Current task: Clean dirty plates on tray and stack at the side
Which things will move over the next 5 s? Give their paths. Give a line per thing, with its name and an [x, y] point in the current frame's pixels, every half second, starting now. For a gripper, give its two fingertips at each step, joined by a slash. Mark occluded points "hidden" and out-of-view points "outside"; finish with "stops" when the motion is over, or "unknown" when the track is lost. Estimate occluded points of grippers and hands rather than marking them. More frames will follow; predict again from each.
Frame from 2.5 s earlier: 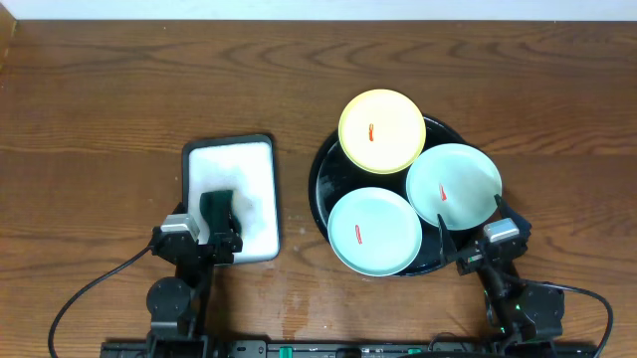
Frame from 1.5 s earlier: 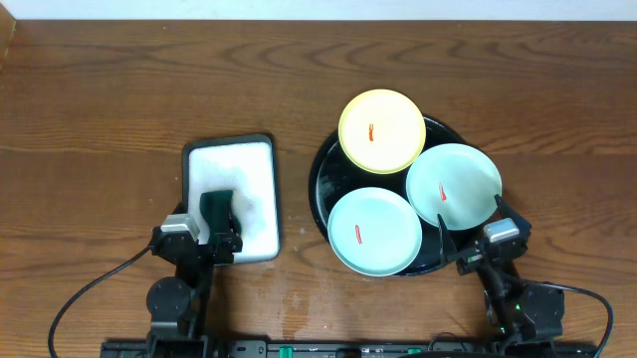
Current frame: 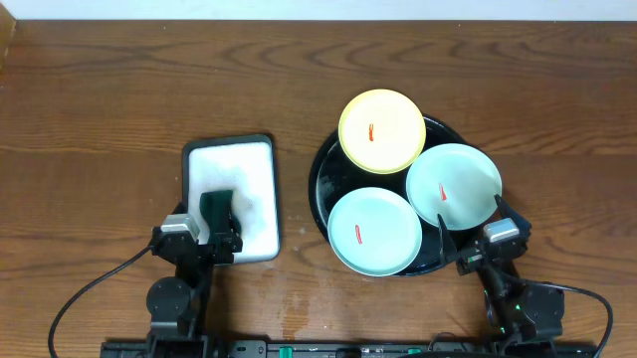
green and yellow sponge: [217, 212] [217, 212] [217, 212] [218, 213] [221, 220] [224, 224] [226, 223] [229, 221] [231, 220] [234, 215] [235, 205]
robot's left gripper: [185, 205]/[226, 202] [185, 205]/[226, 202] [217, 204]/[255, 211] [205, 197]/[246, 197] [202, 219]/[244, 210] [201, 210]/[232, 198] [221, 201]/[224, 200] [210, 215]/[238, 205] [236, 226]/[238, 225] [219, 210]/[241, 204] [221, 208]/[245, 202]
robot's right gripper: [439, 216]/[493, 198] [439, 216]/[493, 198] [430, 220]/[478, 199] [442, 221]/[492, 204] [417, 209]/[455, 200] [416, 212]/[445, 204] [416, 214]/[445, 207] stops

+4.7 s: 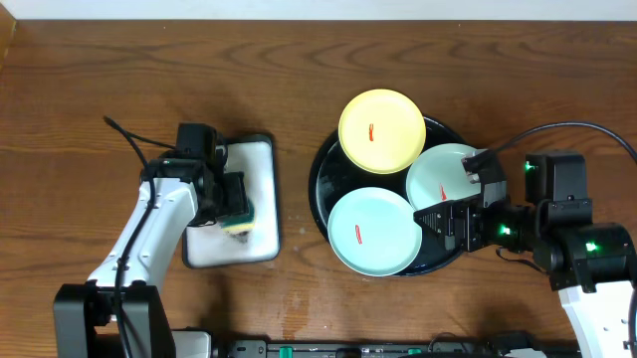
green and yellow sponge: [235, 213] [233, 203] [230, 197] [230, 200] [232, 205] [244, 199] [294, 189] [352, 193] [355, 201] [353, 199] [367, 198]
mint green plate: [374, 232] [374, 232] [374, 232] [374, 232] [370, 224] [365, 210] stops
yellow plate: [382, 131] [382, 131] [382, 131] [382, 131] [383, 130] [386, 127] [389, 124] [389, 124] [390, 124] [393, 124] [395, 124]
robot's left gripper: [216, 211]/[244, 204] [232, 210]/[238, 209] [228, 214]/[231, 213] [227, 208]/[230, 207] [228, 213]/[231, 213] [233, 213]/[236, 212] [295, 188]/[298, 188] [361, 204]/[363, 204] [349, 212]/[351, 211] [332, 203]/[335, 202] [379, 208]/[382, 207]
robot's right gripper: [416, 217]/[445, 209] [419, 222]/[446, 214] [418, 219]/[445, 217] [412, 232]/[434, 232] [408, 231]/[414, 232] [411, 209]/[411, 209] [410, 210]/[410, 210] stops

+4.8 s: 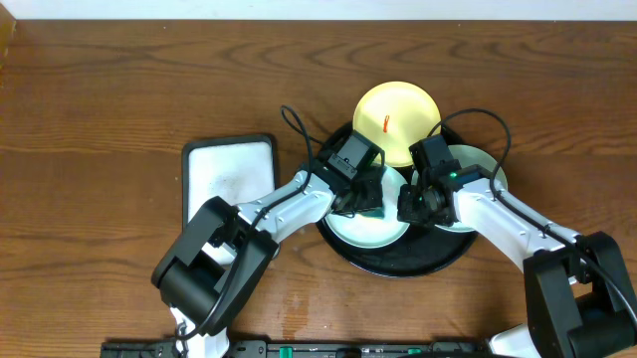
green and yellow sponge: [371, 195] [360, 202] [308, 211] [256, 219] [217, 234] [213, 225] [209, 214] stops
mint green plate: [365, 205] [366, 206] [367, 206] [367, 206] [369, 213] [361, 195] [312, 167] [252, 165] [233, 165] [219, 164] [222, 162]
robot's left gripper: [372, 201]/[374, 201] [357, 214]/[359, 214] [317, 195]/[320, 194] [236, 208]/[239, 207] [213, 226]/[239, 214] [201, 220]/[238, 206] [185, 233]/[228, 218] stops
robot's right gripper: [410, 214]/[410, 214] [411, 214]/[411, 214] [411, 214]/[411, 214] [411, 215]/[411, 215] [413, 218]/[413, 218] [416, 197]/[416, 197] [367, 140]/[367, 140] [279, 155]/[279, 155] [258, 141]/[258, 141] stops

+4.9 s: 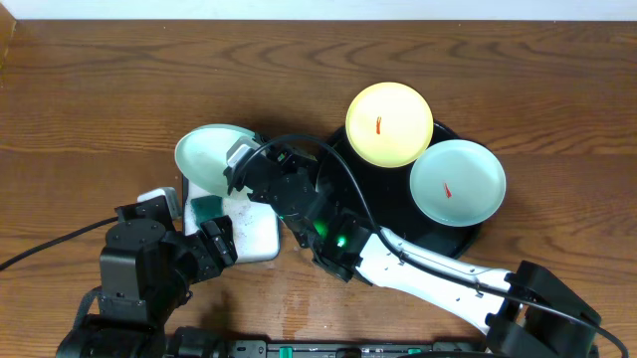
mint green plate: [222, 162] [224, 160] [228, 159] [227, 159] [226, 159] [229, 156] [231, 155] [256, 160] [382, 154] [515, 152] [566, 170]
robot's right gripper: [258, 137]/[258, 137] [259, 135]/[259, 135] [258, 133]/[258, 133] [256, 132]/[256, 132] [254, 133]/[254, 133] [256, 132]/[256, 132] [262, 133]/[262, 133] [273, 147]/[273, 147] [375, 151]/[375, 151] [576, 171]/[576, 171] [610, 199]/[610, 199]

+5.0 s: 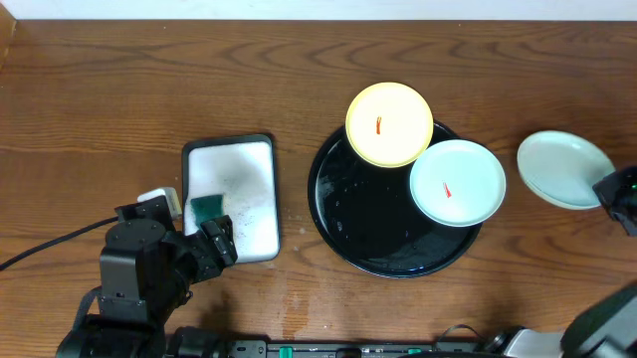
green and yellow sponge: [208, 214] [208, 214] [208, 214] [208, 214] [208, 214] [210, 215] [210, 216] [211, 217] [217, 228] [215, 231] [227, 220]
mint green plate: [566, 170] [546, 183] stops
mint green plate: [458, 183] [458, 183] [458, 183] [455, 182] [440, 191] [416, 211] [410, 214] [408, 211] stops
yellow plate: [389, 124] [389, 124] [389, 124] [389, 124] [358, 145] [350, 149] [350, 147] [347, 145] [347, 142] stops
robot's left gripper: [185, 234]/[228, 219] [185, 234]/[228, 219] [185, 234]/[228, 219] [185, 234]/[228, 219] [185, 234]/[228, 219] [185, 234]/[228, 219] [185, 236]/[228, 221] [185, 240]/[226, 226] [194, 233]/[225, 221] [209, 232]/[222, 227] [227, 220]/[230, 219]
robot's right gripper: [610, 199]/[610, 199] [581, 202]/[598, 218] [518, 162]/[535, 172] [494, 181]/[505, 185] [490, 197]/[490, 197] [455, 225]/[455, 225] [446, 206]/[458, 207] [446, 199]/[446, 199] stops

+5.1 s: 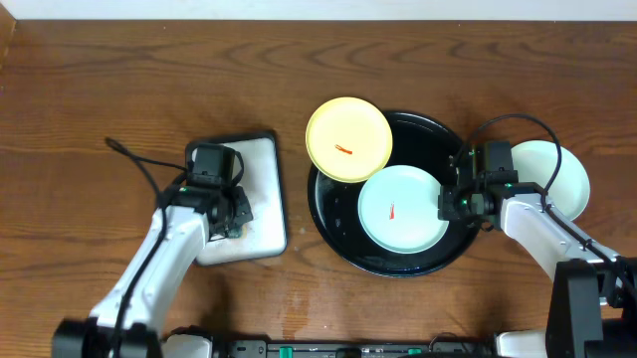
green and yellow sponge: [230, 218] [254, 192] [389, 198] [390, 207] [380, 200] [411, 207] [391, 195] [395, 196] [392, 199] [387, 199] [411, 214]
robot's left gripper: [229, 214]/[232, 213] [262, 191]/[265, 190] [393, 202]/[396, 202] [390, 216]/[392, 216] [379, 202]/[382, 202] [408, 211]/[411, 211] [376, 191]/[379, 191] [408, 206]/[412, 206] [378, 192]/[381, 193] [384, 199]/[387, 200] [409, 224]/[412, 225]

